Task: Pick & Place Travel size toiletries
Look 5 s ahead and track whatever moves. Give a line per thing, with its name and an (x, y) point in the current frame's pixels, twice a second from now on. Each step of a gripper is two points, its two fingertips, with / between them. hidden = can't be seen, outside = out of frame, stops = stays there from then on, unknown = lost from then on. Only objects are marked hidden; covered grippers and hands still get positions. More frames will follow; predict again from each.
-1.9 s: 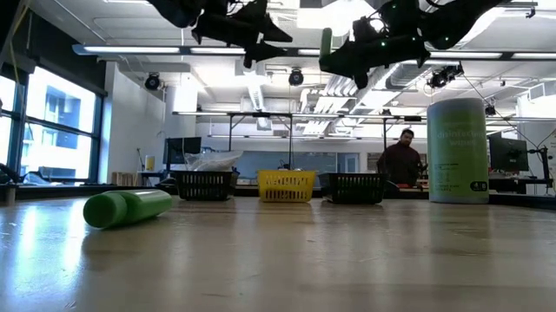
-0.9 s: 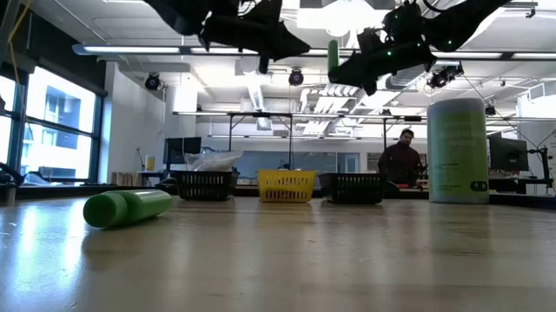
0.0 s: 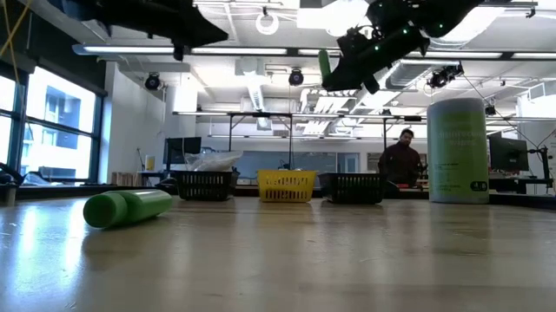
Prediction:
slim light green bottle: (326, 68) (339, 103) (344, 149) hidden hidden hidden hidden hidden hidden hidden hidden
robot's left gripper: (230, 37)/(230, 36) (222, 32)/(222, 31) (222, 30)/(223, 29) (222, 31)/(223, 30) (222, 34)/(222, 33) (222, 34)/(222, 33) (223, 44)/(223, 44) (215, 62)/(215, 62) (196, 64)/(196, 64) (168, 85)/(168, 85) (147, 95)/(160, 92)
robot's right gripper: (323, 86)/(326, 89) (341, 117)/(345, 121) (354, 162)/(359, 165) (356, 174)/(366, 177) (338, 113)/(344, 118) (325, 49)/(325, 49) (330, 44)/(330, 44) (336, 33)/(336, 33) stops

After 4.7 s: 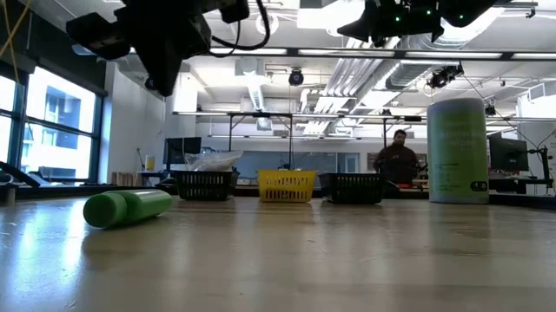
green bottle with round cap: (128, 208) (128, 208) (128, 208) (119, 206) (114, 206) (116, 208) (115, 208) (111, 208) (130, 205) (149, 201) (174, 178)
robot's left gripper: (168, 92)/(168, 92) (118, 104)/(156, 99) (129, 147)/(191, 145) (120, 186)/(183, 190) (127, 191)/(186, 194) (122, 210)/(174, 213) (128, 212)/(166, 215) (137, 212)/(164, 215) (141, 212)/(168, 215) (167, 212)/(193, 213) (176, 185)/(198, 186)
robot's right gripper: (337, 31)/(337, 31) (337, 33)/(337, 33) (337, 37)/(337, 37) (337, 38)/(337, 38) stops

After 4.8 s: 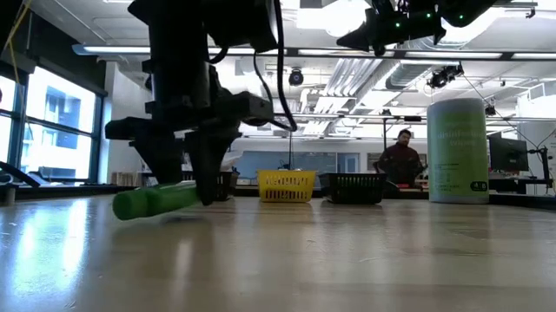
green bottle with round cap: (160, 199) (196, 146) (232, 93) (262, 48) (268, 31) (273, 16) (274, 14) (274, 14) (279, 17) (283, 19) (283, 19)
robot's left gripper: (179, 202)/(204, 201) (194, 152)/(213, 151) (236, 91)/(250, 84) (268, 44)/(276, 34) (275, 16)/(279, 5) (278, 7)/outside (280, 3)/outside (280, 2)/outside (290, 10)/outside stops
robot's right gripper: (337, 43)/(337, 43) (337, 42)/(337, 42) (340, 40)/(340, 40) (340, 40)/(340, 40) (323, 25)/(323, 25) (300, 31)/(300, 31) (291, 27)/(293, 41) (275, 30)/(277, 46) (273, 28)/(275, 44) (274, 31)/(274, 40) (274, 33)/(274, 39)

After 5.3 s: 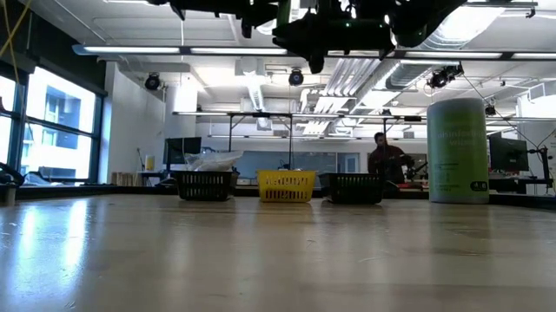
green bottle with round cap: (283, 19) (288, 16) (302, 39) (320, 80) (338, 130) (343, 162) (340, 170) stops
robot's left gripper: (290, 10)/outside (283, 13)/outside (268, 7)/outside (268, 12)/outside (268, 12)/outside (267, 17)/outside (267, 17)/outside (267, 17)/outside (267, 21)/(272, 4) (268, 19)/(270, 9) (269, 16)/(270, 12)
robot's right gripper: (274, 33)/(274, 39) (276, 30)/(276, 37) (296, 52)/(299, 57) (316, 94)/(321, 99) (340, 147)/(346, 150) (353, 175)/(360, 177) (349, 159)/(363, 164) (325, 94)/(329, 98) (307, 49)/(307, 49) (305, 26)/(305, 26) (313, 9)/(313, 9)

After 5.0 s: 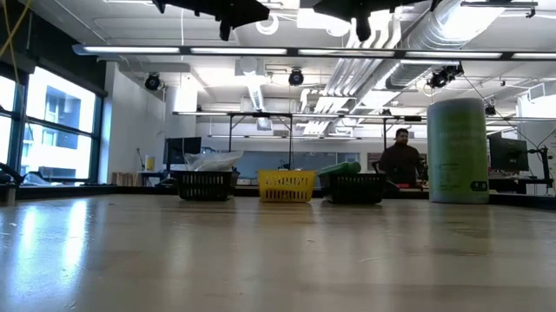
robot's left gripper: (269, 16)/(270, 12) (272, 10)/(272, 10) outside (277, 8)/(277, 8) outside outside outside outside outside outside outside
robot's right gripper: (313, 9)/(313, 9) (311, 3)/(311, 4) outside outside outside outside outside outside outside outside outside

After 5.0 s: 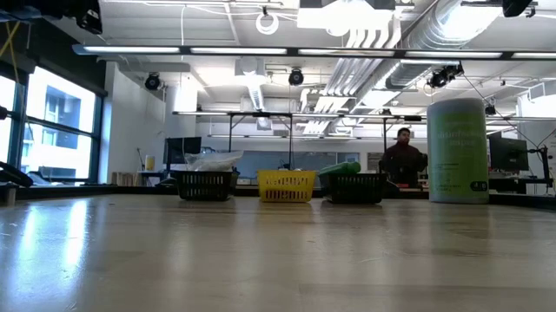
robot's left gripper: outside (127, 36)/(127, 36) (141, 70)/(141, 70) (144, 87)/(144, 87) stops
robot's right gripper: outside outside outside outside outside (436, 24)/(436, 24) (426, 61)/(426, 61) (423, 93)/(423, 93) stops

